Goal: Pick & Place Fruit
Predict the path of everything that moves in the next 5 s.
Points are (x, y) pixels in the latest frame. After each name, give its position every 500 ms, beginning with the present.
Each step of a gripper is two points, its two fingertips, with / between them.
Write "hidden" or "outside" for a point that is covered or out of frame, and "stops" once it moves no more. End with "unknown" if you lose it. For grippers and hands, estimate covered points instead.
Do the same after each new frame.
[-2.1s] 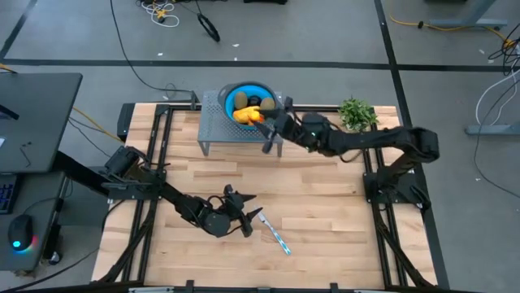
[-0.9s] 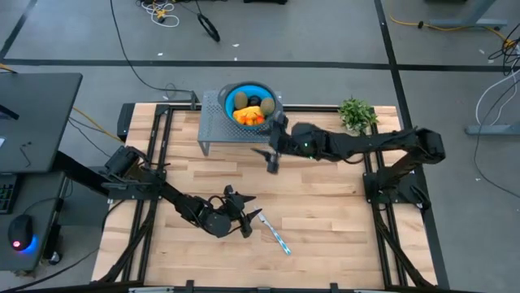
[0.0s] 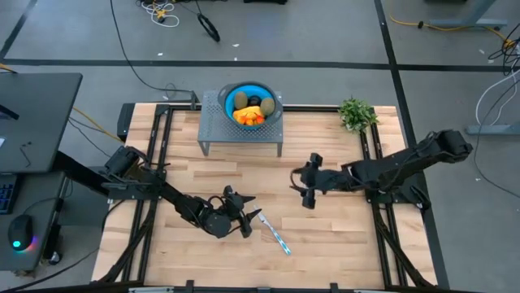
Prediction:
robot's left gripper: (256, 197)/(262, 209) (257, 199)/(263, 209) (254, 198)/(261, 208) (256, 199)/(261, 210) (273, 214)/(276, 227) (277, 219)/(280, 232) (277, 220)/(281, 234) (272, 220)/(275, 233) (273, 221)/(274, 234) (273, 219)/(274, 232) (270, 213)/(274, 225)
robot's right gripper: (290, 185)/(293, 172) (295, 204)/(296, 190) stops

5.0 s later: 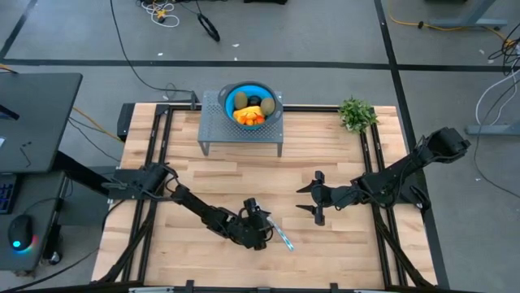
knife with blue patterned handle: (275, 226) (272, 225) (270, 223) (270, 223) (270, 223) (270, 223) (270, 223) (271, 222) (273, 217) (268, 212) (253, 204)
robot's left gripper: (270, 213)/(274, 225) (265, 211)/(269, 223) (261, 211)/(265, 223) (248, 205)/(253, 216) (257, 205)/(264, 216) (253, 206)/(260, 217) (251, 202)/(258, 212) (258, 208)/(263, 219) (258, 207)/(261, 214) (248, 205)/(251, 209) (224, 199)/(226, 202)

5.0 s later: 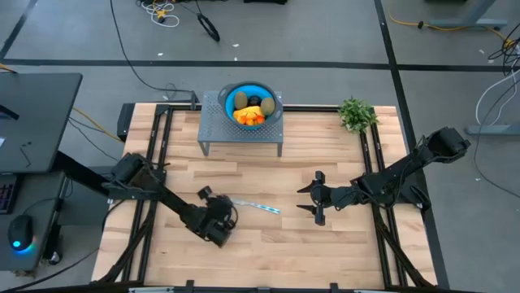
knife with blue patterned handle: (253, 204) (253, 204) (253, 204) (253, 204) (253, 204) (252, 206) (251, 207) (250, 209) (249, 212) (249, 215) (246, 217)
robot's left gripper: (224, 199)/(226, 202) (232, 201)/(233, 202) (262, 207)/(263, 210) (265, 206)/(267, 211) (269, 207)/(272, 218) (272, 202)/(277, 212) (273, 203)/(278, 211) (268, 206)/(271, 213) (263, 215)/(266, 221) (260, 215)/(262, 220) (260, 214)/(261, 218)
robot's right gripper: (297, 206)/(297, 192) (296, 206)/(297, 192) (296, 206)/(297, 192) (292, 216)/(291, 202) (289, 217)/(289, 202) (290, 217)/(289, 202) (295, 217)/(294, 202) stops

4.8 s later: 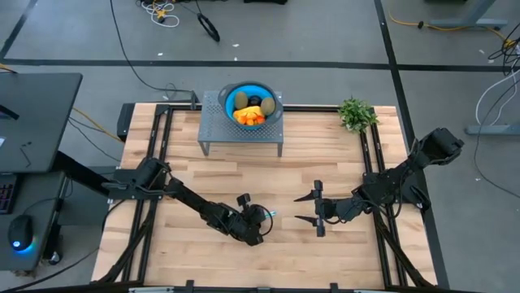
knife with blue patterned handle: (249, 216) (242, 218) (236, 221) (226, 220) stops
robot's left gripper: (260, 215)/(260, 217) (258, 215)/(258, 218) (252, 225)/(251, 227) (237, 230)/(235, 233) (233, 233)/(230, 235) (233, 231)/(230, 234) (238, 225)/(233, 236) (233, 227)/(240, 234) (223, 226)/(232, 228) (220, 219)/(230, 221) (222, 219)/(232, 219)

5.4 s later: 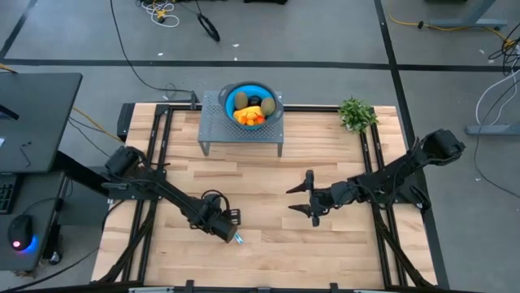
knife with blue patterned handle: (225, 221) (223, 222) (220, 217) (217, 211) (215, 204) (215, 185) (210, 156) (211, 130) (212, 121) (212, 111) (213, 108)
robot's left gripper: (218, 221)/(227, 220) (218, 222)/(225, 222) (218, 221)/(219, 221) (219, 215)/(220, 215) (219, 200)/(219, 200) (218, 182)/(219, 182) (213, 152)/(214, 152) (213, 124)/(214, 124) (212, 111)/(213, 112) (214, 107)/(215, 107) (214, 107)/(215, 107)

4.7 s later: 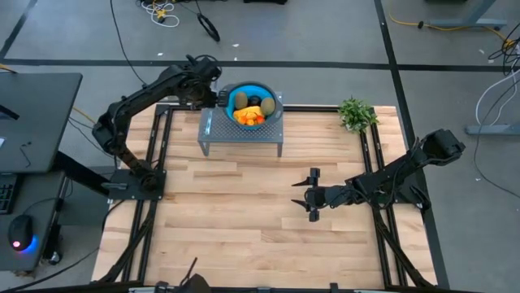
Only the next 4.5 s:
robot's left gripper: (212, 106)/(214, 106) (216, 107)/(217, 107) (216, 108)/(217, 108) (212, 112)/(214, 112) (212, 111)/(215, 112) (211, 112)/(216, 112) (204, 100)/(208, 101) (199, 97)/(204, 99) (215, 127)/(218, 130) (245, 164)/(247, 168)

